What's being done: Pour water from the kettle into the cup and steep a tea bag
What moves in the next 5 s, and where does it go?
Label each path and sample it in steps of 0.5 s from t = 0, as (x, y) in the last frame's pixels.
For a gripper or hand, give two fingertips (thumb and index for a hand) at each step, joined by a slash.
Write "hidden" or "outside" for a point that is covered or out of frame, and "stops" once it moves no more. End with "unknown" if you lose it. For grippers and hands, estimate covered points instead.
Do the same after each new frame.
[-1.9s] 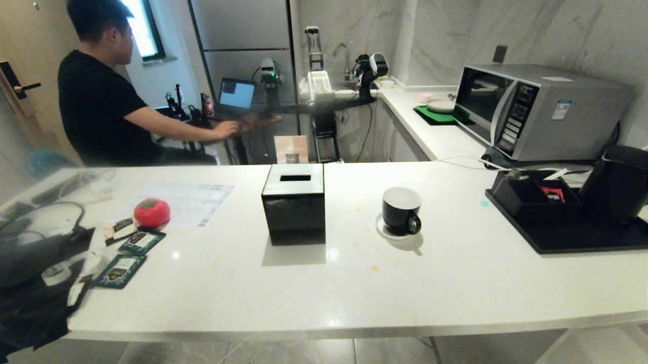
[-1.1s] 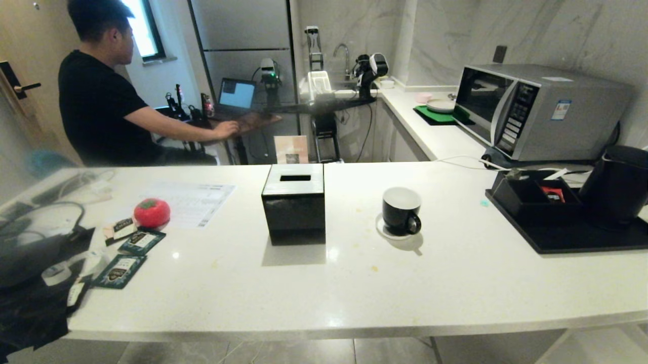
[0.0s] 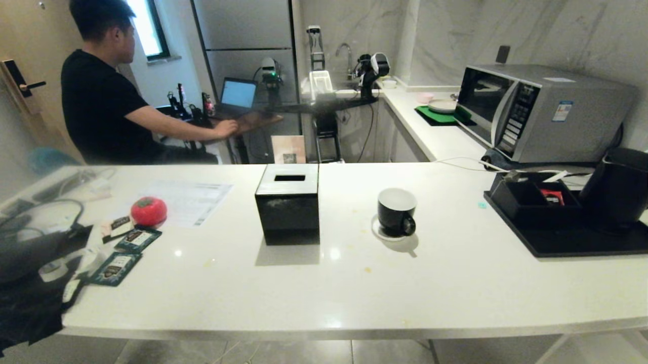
black electric kettle: (621, 188) (587, 189) (554, 189) (535, 188) (519, 187) stops
hand on the right: (232, 124)/(240, 124) (215, 124)/(224, 124) (199, 124)/(208, 124) (192, 124)/(201, 125) (187, 124)/(196, 125) stops
robot's right gripper: outside outside outside outside outside outside outside outside (643, 363)/(644, 363) (618, 302)/(620, 302) (597, 250)/(598, 250)

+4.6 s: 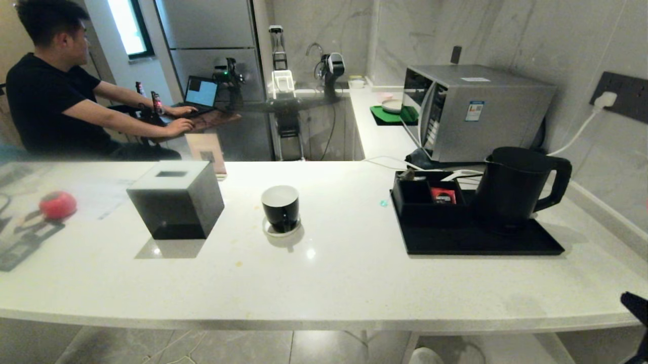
robot's right gripper: (612, 291)/(613, 292) (595, 244)/(597, 244) (581, 215)/(582, 215) (568, 203)/(591, 207) (560, 200)/(604, 207) (555, 190)/(605, 200) (550, 186)/(601, 197) (547, 176)/(597, 187) (544, 174)/(592, 185) (545, 170)/(593, 181) (544, 168)/(592, 179)

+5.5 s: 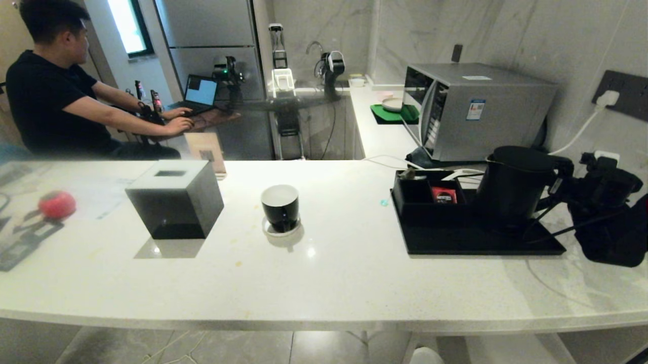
black electric kettle: (516, 187) (519, 184) (521, 182) (522, 181) (527, 178) (532, 174) (538, 169) (523, 164) (502, 161) (486, 161) (484, 162)
hand on the right: (185, 122)/(194, 123) (186, 122)/(195, 123) (184, 122)/(193, 122) (184, 122)/(194, 122) (185, 122)/(194, 122) (185, 122)/(193, 122) (189, 102)/(198, 104) (181, 98)/(192, 98) (186, 104)/(198, 104) (189, 107)/(201, 107) (186, 104)/(197, 104)
hand on the left: (181, 113)/(191, 110) (182, 113)/(193, 110) (182, 113)/(192, 109) (184, 113)/(194, 109) (186, 111)/(197, 107) (182, 106)/(193, 102) (155, 55)/(164, 52) outside outside (171, 104)/(180, 102) (170, 103)/(179, 101)
robot's right gripper: (543, 166)/(589, 177) (549, 170)/(578, 176) (558, 172)/(569, 175) (559, 170)/(570, 172) (564, 162)/(575, 165) (570, 160)/(581, 162) (581, 154)/(594, 157) (565, 145)/(579, 147) (540, 134)/(553, 136) (527, 136)/(540, 137) (526, 137)/(539, 138)

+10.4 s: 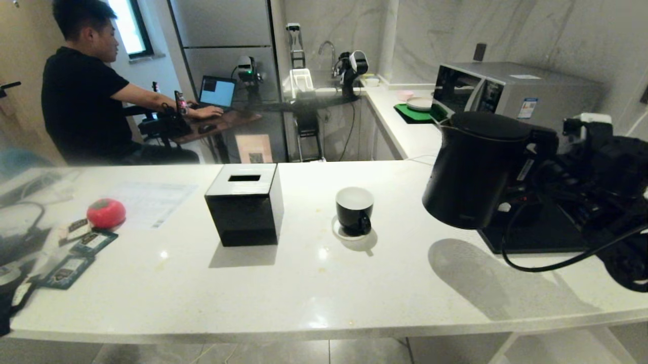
black electric kettle: (479, 170) (477, 170) (478, 169) (475, 171) (464, 173) (450, 175) (433, 178) (425, 183) (425, 188) (424, 186) (419, 184)
hand on the right: (213, 110)/(224, 111) (209, 111)/(220, 113) (209, 112)/(220, 113) (208, 112)/(219, 113) (208, 112)/(219, 113) (208, 112)/(220, 113) (209, 111)/(220, 113) (209, 111)/(221, 113) (209, 111)/(220, 113) (205, 106)/(216, 108) (152, 86)/(161, 88)
robot's right gripper: (522, 142)/(535, 143) (520, 141)/(533, 142) (519, 139)/(532, 140) (511, 137)/(525, 137) (501, 136)/(514, 135) (481, 136)/(494, 134) (463, 134)/(475, 130) (450, 137)/(462, 132) (447, 139)/(458, 133) (443, 136)/(453, 129) (434, 131)/(444, 124)

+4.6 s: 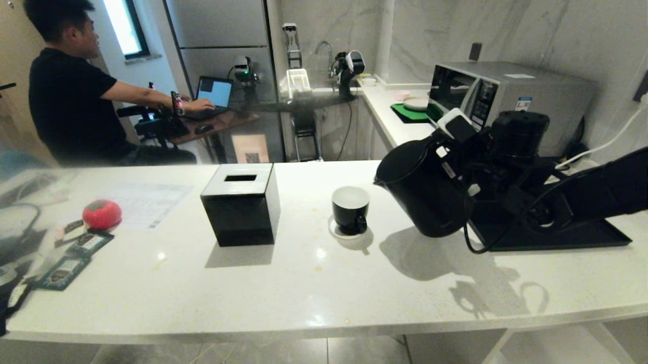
black electric kettle: (424, 185) (417, 184) (415, 182) (414, 179) stops
hand on the right: (205, 105)/(216, 107) (139, 81)/(147, 83) (108, 95)/(115, 98) (109, 107)/(117, 110) (107, 115)/(114, 118) outside outside outside outside outside outside
hand on the left: outside (111, 74)/(120, 73) (101, 96)/(111, 96) (100, 105)/(109, 106) (91, 102)/(101, 111) outside outside outside outside (114, 114)/(123, 123) (95, 80)/(101, 78)
robot's right gripper: (442, 135)/(452, 128) (431, 131)/(441, 124) (428, 131)/(437, 123) (424, 126)/(433, 118) (418, 124)/(426, 115) stops

